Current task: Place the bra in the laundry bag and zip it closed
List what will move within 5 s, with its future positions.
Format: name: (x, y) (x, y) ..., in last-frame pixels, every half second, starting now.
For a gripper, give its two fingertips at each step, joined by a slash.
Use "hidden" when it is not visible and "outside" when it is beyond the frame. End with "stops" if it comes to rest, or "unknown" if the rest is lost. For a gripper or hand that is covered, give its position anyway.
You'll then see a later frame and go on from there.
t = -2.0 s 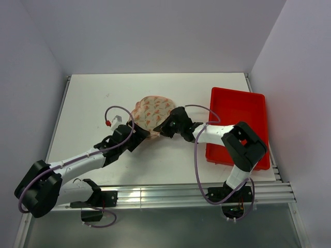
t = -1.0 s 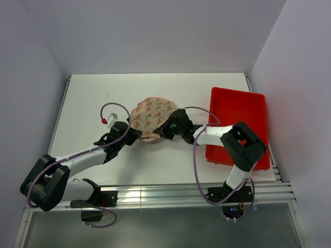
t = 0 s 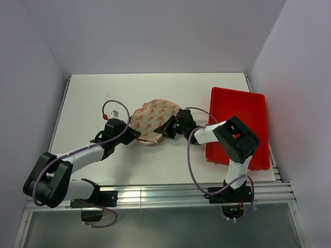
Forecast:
floral mesh laundry bag: (154, 119) (155, 117) (156, 115) (159, 115) (159, 115) (159, 115) (160, 115) stops
robot's left gripper: (140, 134)/(140, 134) (133, 134)/(140, 130) (143, 134)/(149, 133) (152, 141)/(158, 140) (155, 141)/(161, 141) (155, 141)/(161, 141) (156, 140)/(161, 141) (157, 140)/(162, 140) (158, 138)/(163, 139) stops

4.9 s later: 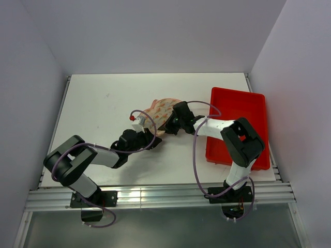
floral mesh laundry bag: (162, 116) (162, 116) (161, 116) (162, 116) (162, 116) (162, 117) (162, 117) (159, 117) (156, 118) (151, 118) (150, 117)
robot's left gripper: (160, 139)/(161, 139) (160, 139)/(160, 139) (157, 140)/(160, 140) (159, 139)/(163, 140) (160, 139)/(163, 139) (159, 139)/(162, 139) (160, 138)/(160, 138) (159, 138)/(159, 138) (151, 147)/(151, 147) (147, 146)/(147, 146) (155, 147)/(155, 147)
robot's right gripper: (159, 130)/(159, 130) (159, 130)/(159, 130) (159, 131)/(159, 131) (160, 131)/(160, 131) (160, 131)/(160, 131) (161, 131)/(161, 131) (161, 130)/(161, 130) (160, 129)/(160, 129) (160, 130)/(160, 130) (155, 127)/(155, 127) (156, 125)/(165, 128)

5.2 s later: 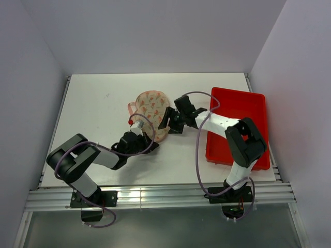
floral mesh laundry bag: (152, 116) (152, 115) (152, 115) (150, 116) (148, 117) (138, 118) (135, 123) (138, 124) stops
robot's left gripper: (158, 144)/(158, 144) (162, 144)/(162, 144) (162, 144)/(162, 144) (161, 148)/(161, 148) (151, 145)/(151, 145) (145, 143)/(145, 143) (153, 145)/(153, 145) (162, 143)/(162, 143) (165, 142)/(165, 142) stops
robot's right gripper: (159, 128)/(168, 132) (161, 135)/(169, 141) (157, 133)/(163, 139) (160, 138)/(160, 138) (163, 133)/(163, 133) (162, 126)/(162, 126) (165, 117)/(171, 118) (164, 128)/(171, 132) (159, 130)/(165, 135) (160, 136)/(166, 141) (160, 136)/(162, 138)

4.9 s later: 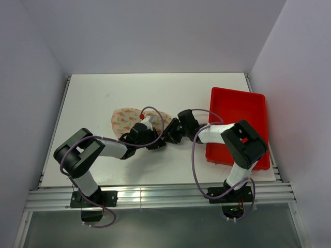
floral mesh laundry bag: (141, 125) (141, 126) (144, 128) (147, 119) (149, 118) (152, 117) (153, 117) (154, 118) (152, 119) (147, 119) (141, 117)
robot's left gripper: (165, 144)/(165, 144) (162, 147)/(162, 147) (148, 144)/(148, 144) (140, 146)/(140, 146) (153, 149)/(153, 149) (163, 143)/(163, 143) (164, 144)/(164, 144) (164, 145)/(164, 145) (156, 151)/(156, 151) (146, 149)/(146, 149) (140, 146)/(140, 146)
robot's right gripper: (159, 136)/(163, 139) (162, 138)/(162, 138) (168, 129)/(168, 129) (171, 110)/(171, 110) (162, 108)/(169, 110) (166, 132)/(173, 135) (160, 131)/(166, 136) (159, 135)/(162, 138) (160, 138)/(160, 138) (163, 130)/(163, 130) (158, 118)/(161, 119)

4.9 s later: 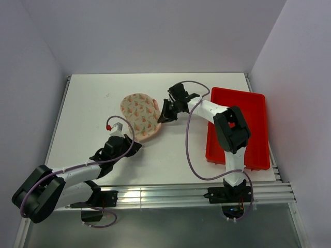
robot's left gripper: (140, 145)/(140, 145) (151, 147)/(151, 147) (162, 143)/(162, 143) (163, 144)/(163, 144) (163, 144)/(163, 144) (158, 147)/(158, 147) (152, 146)/(152, 146) (151, 144)/(151, 144) (139, 147)/(149, 144) (130, 133)/(143, 129) (117, 131)/(132, 127)
robot's right gripper: (159, 122)/(160, 122) (163, 116)/(170, 118) (165, 130)/(171, 134) (161, 132)/(167, 136) (158, 135)/(161, 137) (160, 136)/(160, 136) (159, 137)/(160, 137) (159, 136)/(159, 136) (163, 132)/(164, 132) (159, 124)/(168, 130) (183, 116)/(197, 122)

